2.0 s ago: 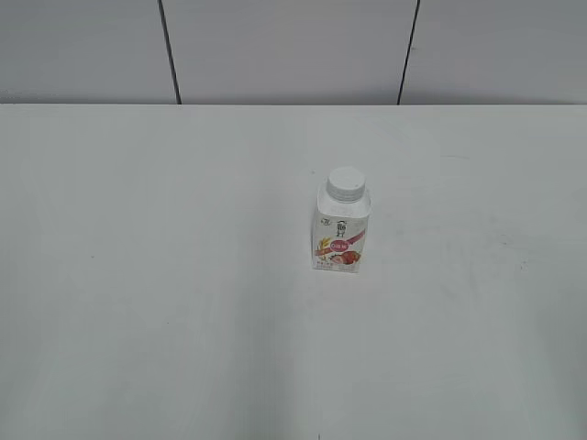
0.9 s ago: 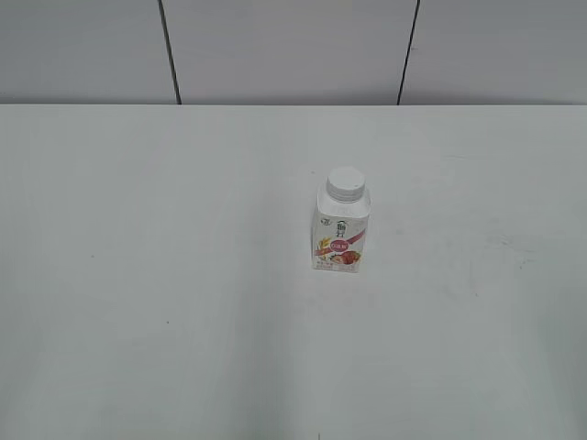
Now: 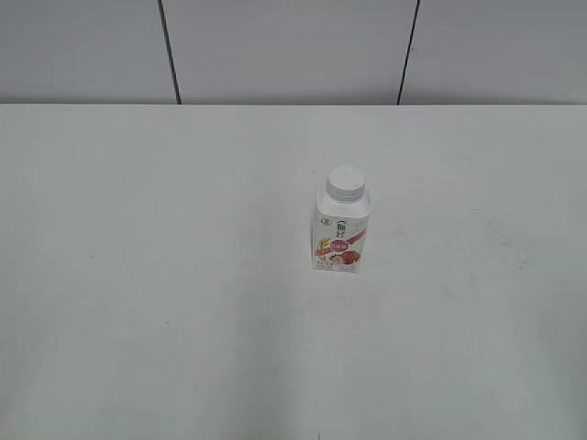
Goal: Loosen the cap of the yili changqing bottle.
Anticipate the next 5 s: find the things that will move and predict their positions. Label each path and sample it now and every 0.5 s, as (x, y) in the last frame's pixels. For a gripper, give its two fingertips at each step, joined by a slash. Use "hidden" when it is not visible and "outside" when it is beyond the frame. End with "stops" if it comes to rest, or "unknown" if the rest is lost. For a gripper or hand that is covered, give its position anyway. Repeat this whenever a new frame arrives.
robot's left gripper: outside outside outside outside outside outside (51, 135)/(82, 145) (141, 159)/(166, 184) (199, 176)/(216, 205) (254, 184)/(266, 218) (306, 195)/(315, 230)

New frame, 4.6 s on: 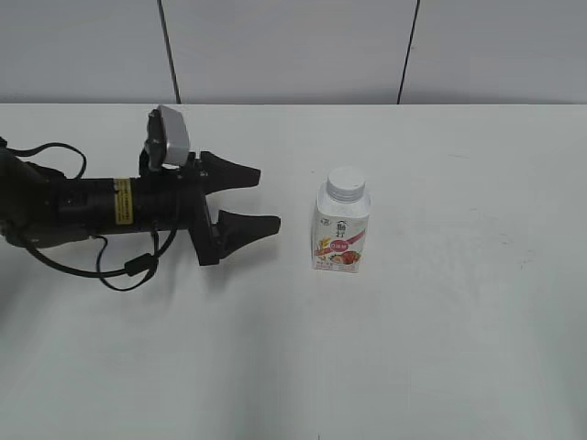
robot's left gripper: (266, 185)/(277, 220) (313, 198)/(321, 235) (337, 197)/(344, 236) (341, 209)/(345, 234) stops
robot's right gripper: outside outside outside outside outside outside (573, 183)/outside (530, 150)/(566, 154) (441, 155)/(475, 154) (335, 148)/(369, 145) (320, 163)/(366, 162)

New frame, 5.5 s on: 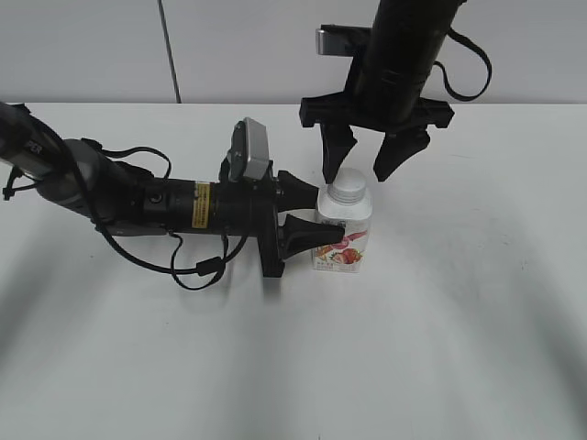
white bottle cap: (347, 184) (349, 184) (349, 184) (348, 183) (348, 183) (348, 182) (349, 181) (350, 179) (351, 167) (352, 155) (386, 120)
robot's right gripper: (329, 178)/(374, 176) (327, 191)/(363, 190) (331, 196)/(359, 186) (351, 202)/(344, 176) (343, 202)/(346, 165) (321, 154)/(369, 148) (318, 178)/(368, 178) (327, 184)/(360, 183) (342, 195)/(345, 172) (347, 192)/(340, 168) (376, 129)/(399, 112)

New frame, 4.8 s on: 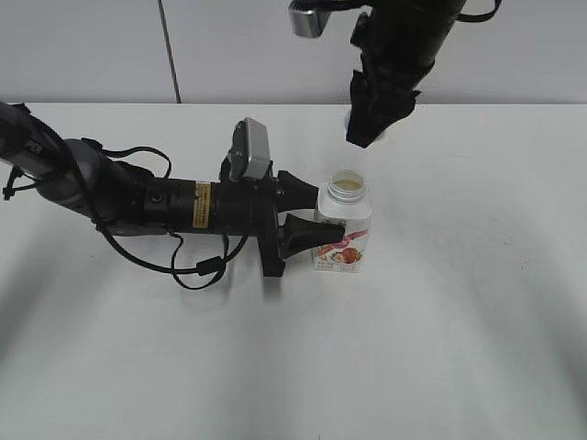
white bottle cap: (365, 125) (430, 109) (511, 174) (481, 224) (474, 241) stops
robot's left gripper: (340, 209)/(345, 234) (340, 209)/(345, 234) (340, 209)/(345, 233) (340, 208)/(345, 233) (340, 208)/(345, 233) (330, 194)/(338, 234) (292, 176)/(294, 215) (213, 111)/(234, 144) (68, 103)/(111, 123) (20, 118)/(69, 138) outside/(31, 161)
robot's right gripper: (359, 140)/(365, 115) (412, 115)/(443, 107) (488, 179)/(520, 176) (463, 227)/(492, 225) (452, 240)/(496, 238) (447, 224)/(492, 223) (438, 187)/(484, 186) (441, 125)/(488, 123) (468, 86)/(518, 77) (492, 108)/(544, 98) (526, 97)/(579, 90)

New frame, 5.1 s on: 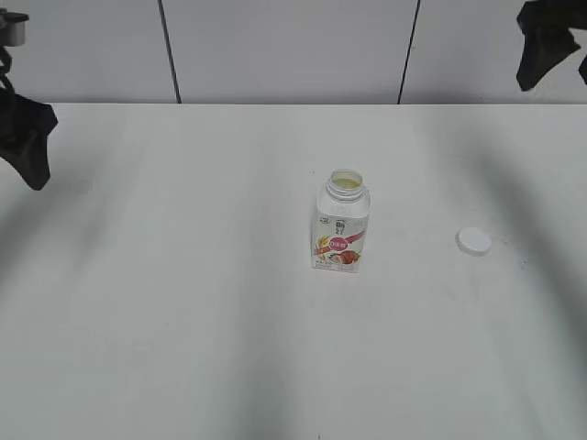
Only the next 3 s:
robot's left gripper: outside/(30, 169) outside outside outside outside outside outside
robot's right gripper: (529, 87)/(582, 80) outside outside outside outside outside outside

